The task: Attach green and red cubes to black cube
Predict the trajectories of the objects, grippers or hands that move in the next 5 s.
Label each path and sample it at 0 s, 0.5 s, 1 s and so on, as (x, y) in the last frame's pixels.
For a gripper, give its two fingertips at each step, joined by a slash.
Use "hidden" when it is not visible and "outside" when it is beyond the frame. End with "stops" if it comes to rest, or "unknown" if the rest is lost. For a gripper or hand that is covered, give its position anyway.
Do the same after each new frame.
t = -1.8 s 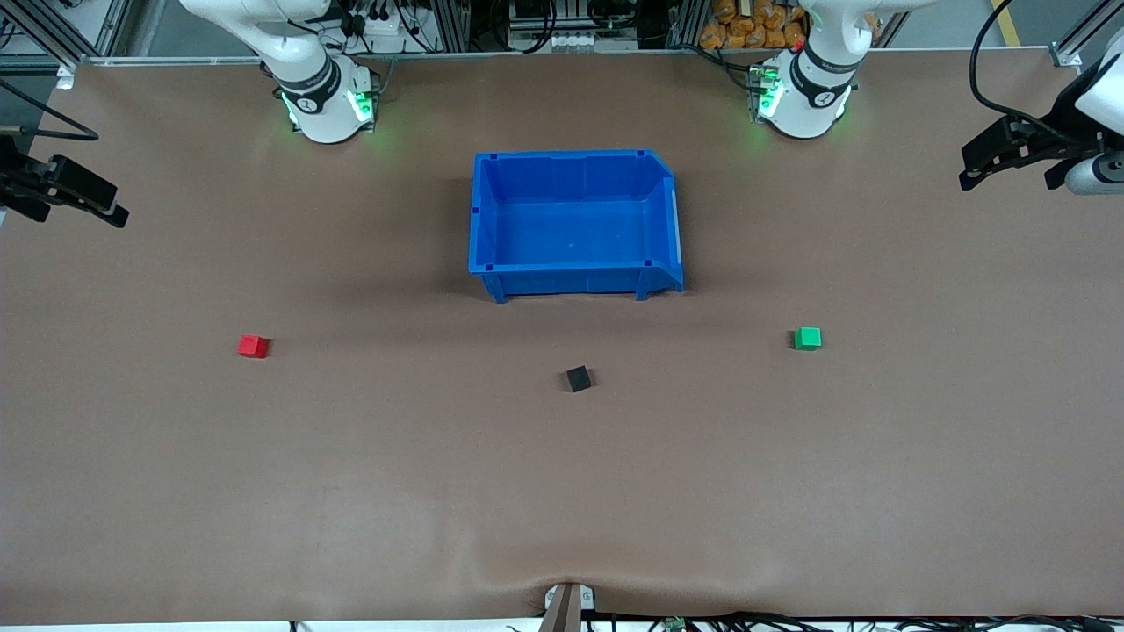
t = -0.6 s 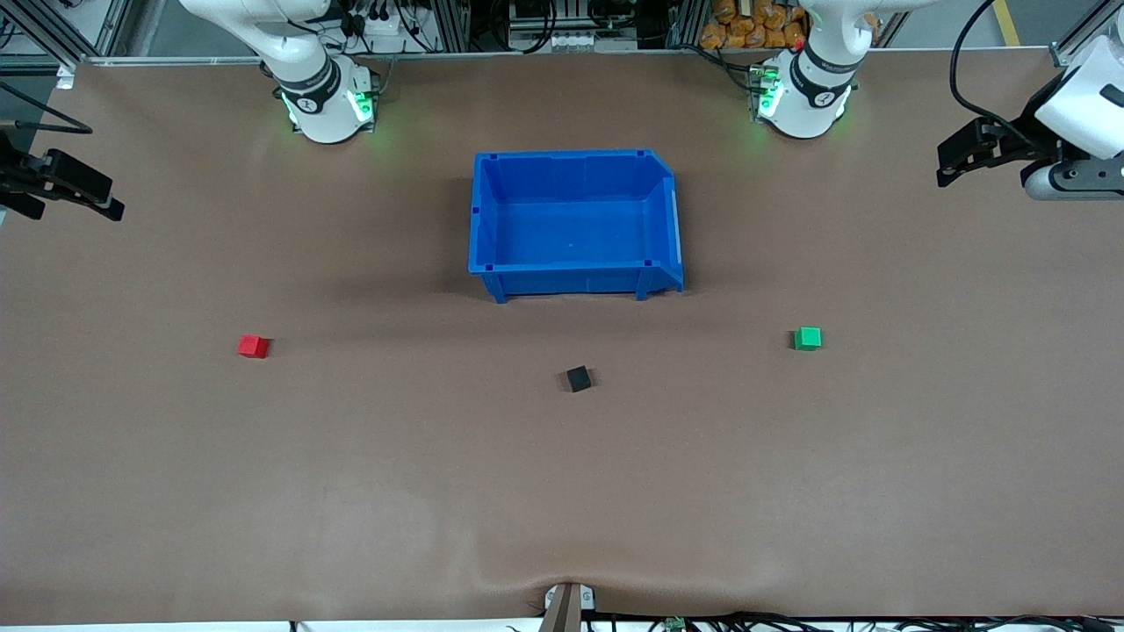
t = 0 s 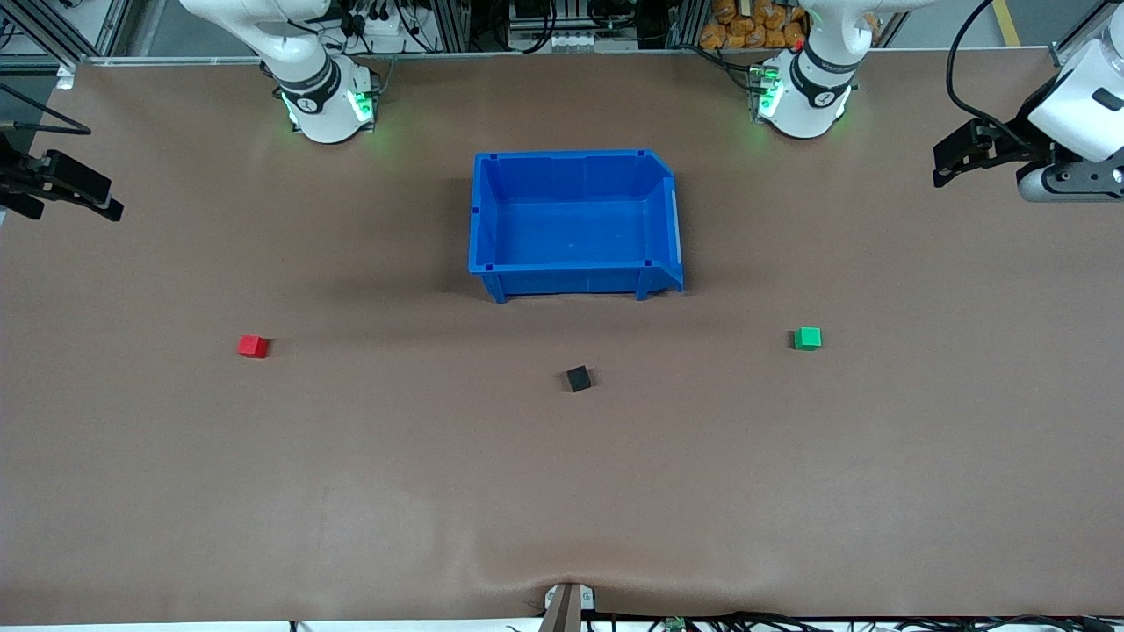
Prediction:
left gripper: (119, 214)/(109, 184) (119, 214)/(109, 184) (125, 218)/(114, 188) (131, 229)/(121, 202) (137, 240)/(128, 216) (144, 251)/(135, 230) (150, 260)/(142, 240) (155, 269)/(148, 251) (162, 277)/(156, 260) (170, 285)/(164, 269) (177, 293)/(172, 277)
right gripper: (934, 183)/(934, 149) (931, 183)/(931, 149) (929, 181)/(929, 149) (919, 189)/(919, 160) (909, 197)/(908, 170) (899, 205)/(898, 181) (883, 223)/(881, 201) (867, 241)/(865, 221) (851, 260)/(850, 243) (836, 280)/(834, 264) (821, 300)/(819, 286)

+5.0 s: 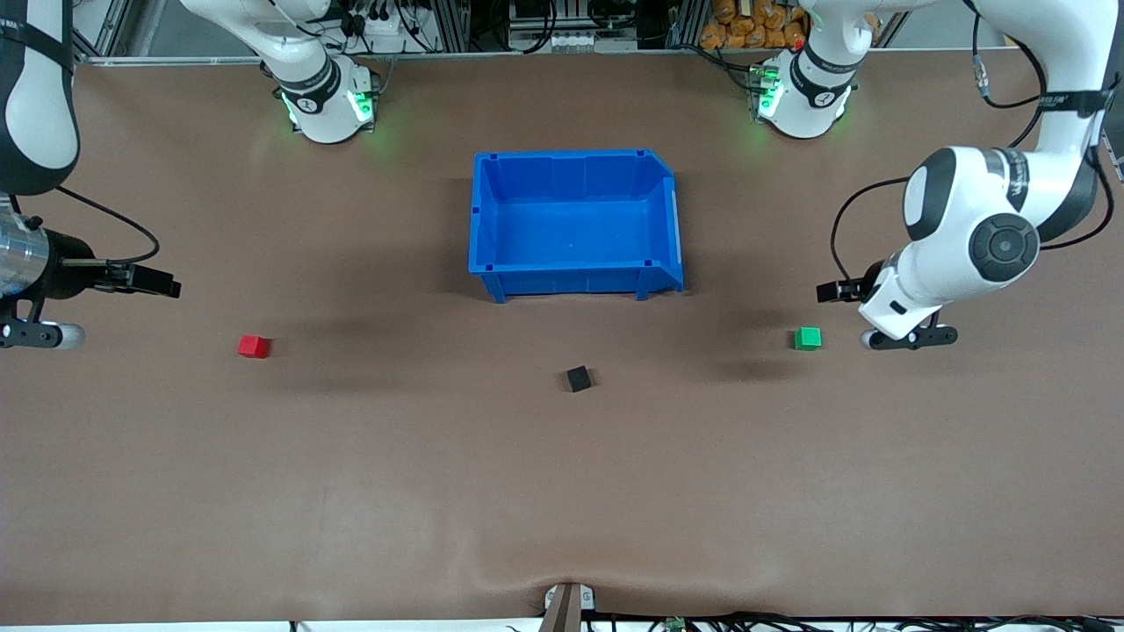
green cube: (808, 339) (808, 339) (808, 339) (808, 339) (808, 339) (808, 339) (807, 342) (805, 347) (772, 355) (714, 364) (655, 374)
left gripper: (177, 293)/(172, 277) (183, 303)/(178, 288) (188, 312)/(184, 298) (193, 316)/(188, 305) (198, 323)/(193, 312) (204, 329)/(199, 319) (209, 336)/(204, 326) (211, 344)/(209, 335) (216, 350)/(216, 341) (223, 355)/(224, 346) (230, 360)/(233, 351)
right gripper: (820, 300)/(818, 286) (805, 318)/(804, 305) (790, 335)/(789, 323) (785, 344)/(784, 330) (785, 351)/(783, 336) (789, 352)/(786, 336) (791, 355)/(790, 339) (793, 361)/(791, 345) (765, 370)/(764, 351) (712, 382)/(714, 356) (659, 395)/(664, 361)

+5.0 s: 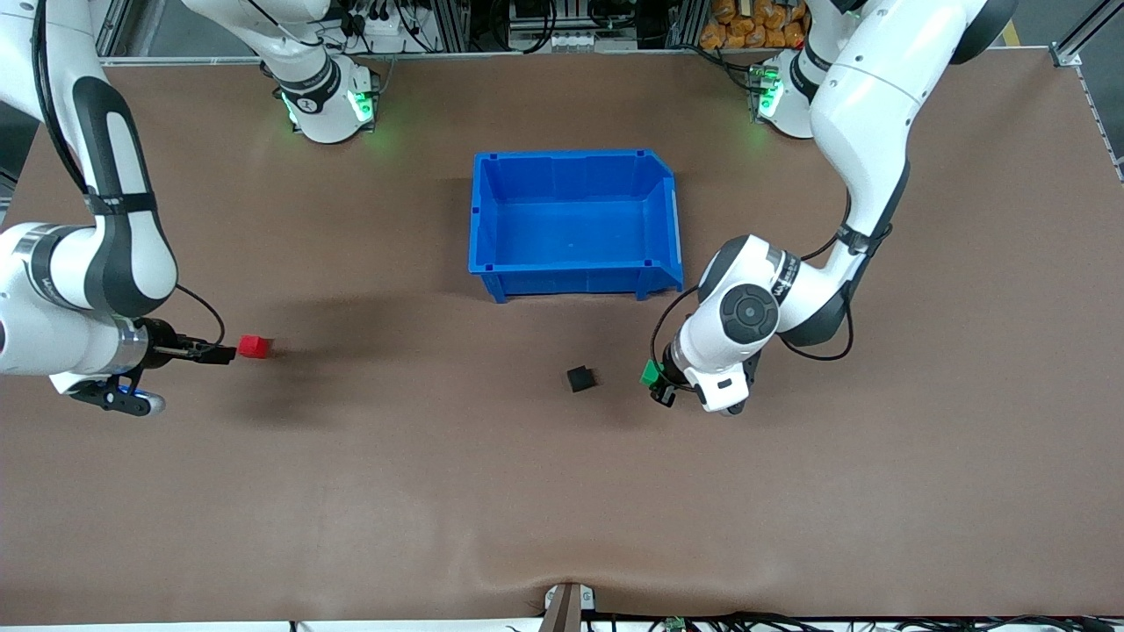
green cube: (653, 374) (624, 379) (608, 378) (597, 376) stops
left gripper: (230, 360)/(234, 351) (239, 364)/(241, 354) (243, 367)/(243, 357) (245, 369)/(245, 358) (248, 369)/(249, 358) (255, 370)/(255, 360) (261, 367)/(261, 357) stops
right gripper: (657, 395)/(662, 362) (631, 395)/(633, 363) (618, 394)/(618, 363) (607, 393)/(607, 362) (597, 393)/(599, 360) (601, 411)/(601, 360) (653, 403)/(666, 355) (716, 388)/(739, 347) (795, 345)/(820, 313) (861, 287)/(866, 259) (927, 237)/(925, 207)

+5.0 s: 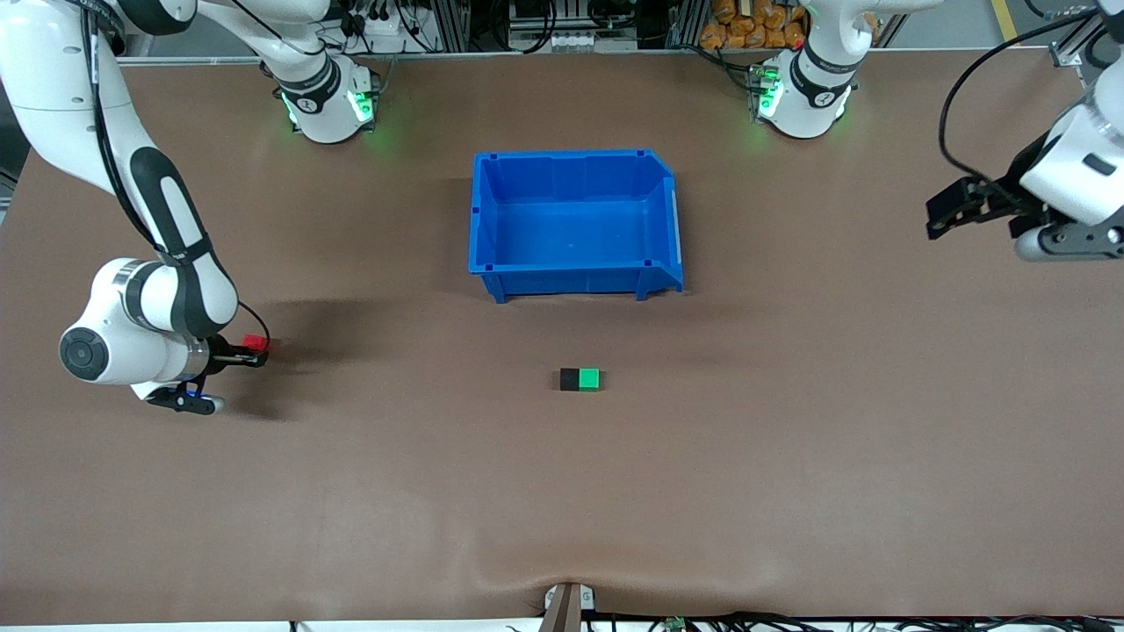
red cube: (253, 348) (257, 346) (265, 346) (283, 348) (298, 346) (312, 347) (323, 349) (344, 352) (364, 355) (380, 356) (395, 358)
left gripper: (265, 363)/(267, 351) (266, 366)/(270, 351) (270, 369)/(276, 351) (288, 370)/(291, 349) (297, 369)/(298, 345) (310, 369)/(306, 343) (321, 370)/(315, 342) (342, 373)/(335, 343) (360, 376)/(354, 345) (375, 377)/(369, 346) (389, 379)/(385, 347)
right gripper: (929, 235)/(927, 205) (933, 209)/(931, 176) (933, 211)/(931, 176) (931, 209)/(929, 176) (922, 213)/(918, 177) (920, 214)/(918, 177) (916, 220)/(913, 185) (912, 225)/(909, 190) stops

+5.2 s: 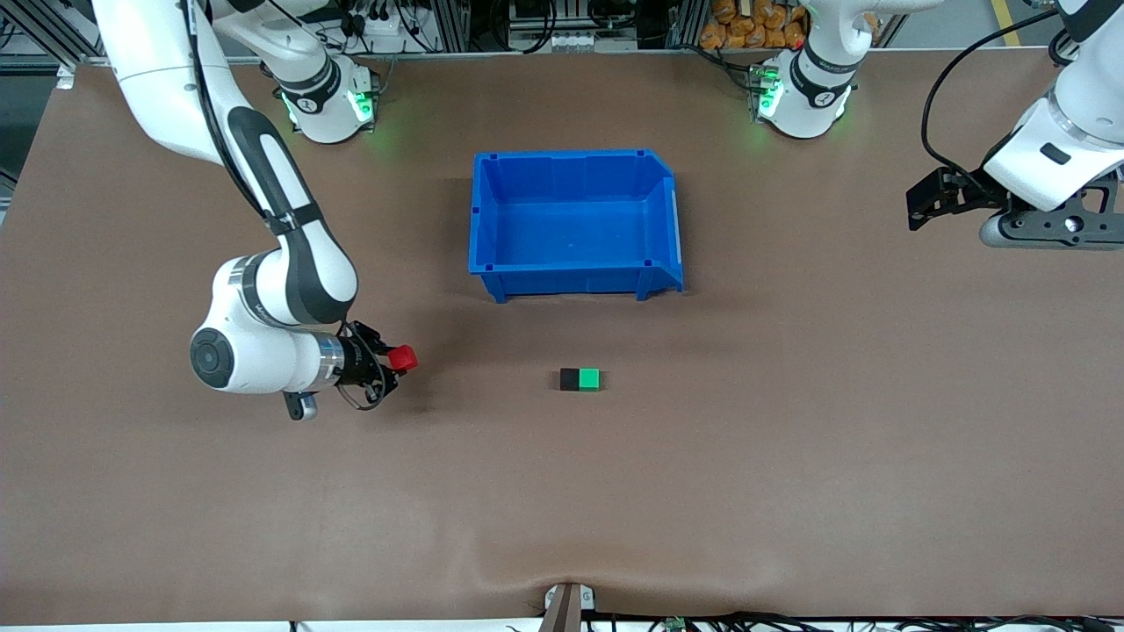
red cube: (402, 358) (414, 362) (425, 365) (437, 369) (449, 372) (458, 376) (476, 378) (492, 381) (498, 383) (510, 384) (522, 385)
left gripper: (395, 379)/(392, 348) (407, 382)/(403, 350) (420, 384)/(414, 353) (432, 386)/(428, 355) (442, 390)/(441, 358) (451, 393)/(449, 360) (469, 395)/(469, 364) (485, 399)/(485, 365) (491, 400)/(491, 367) (502, 400)/(504, 369) (513, 401)/(516, 369)

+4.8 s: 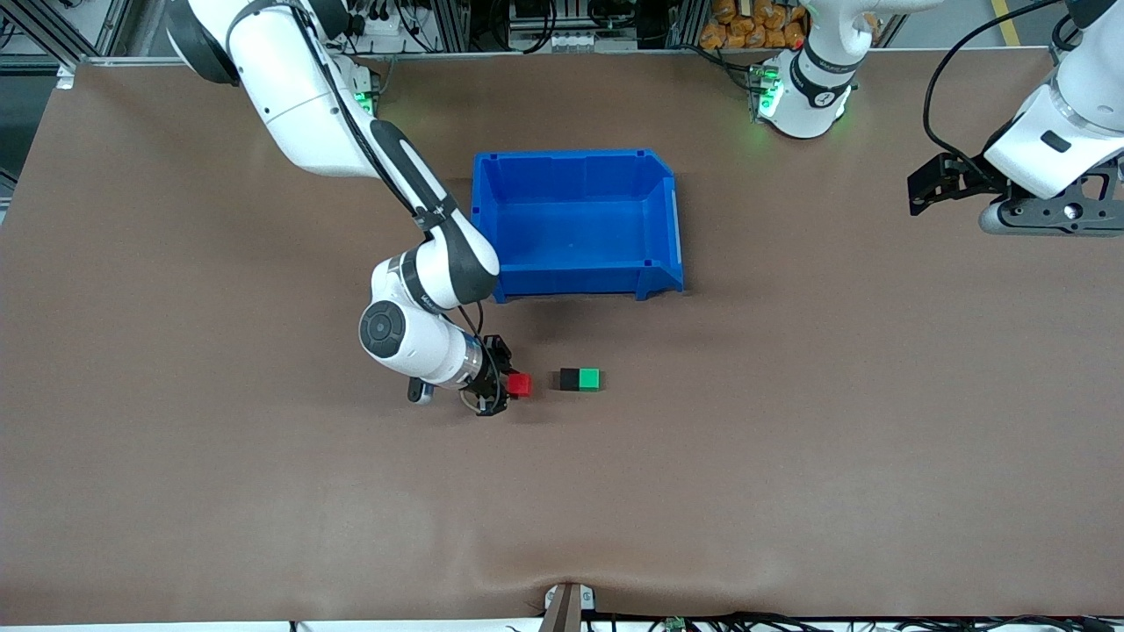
red cube: (518, 384) (527, 386) (536, 384) (543, 378) stops
left gripper: (509, 400)/(513, 369) (518, 402)/(522, 370) (525, 400)/(530, 369) (534, 394)/(539, 364) (538, 392)/(544, 363) (539, 393)/(544, 363) (540, 394)/(545, 363) (542, 401)/(547, 359) (541, 407)/(546, 357) (535, 411)/(540, 360) (528, 415)/(533, 364)
right gripper: (911, 214)/(908, 179) (911, 214)/(908, 179) (911, 214)/(908, 179) (911, 214)/(908, 179) (911, 214)/(908, 179) (911, 213)/(907, 178) (912, 212)/(908, 177) (917, 211)/(915, 176) (924, 204)/(922, 171) stops

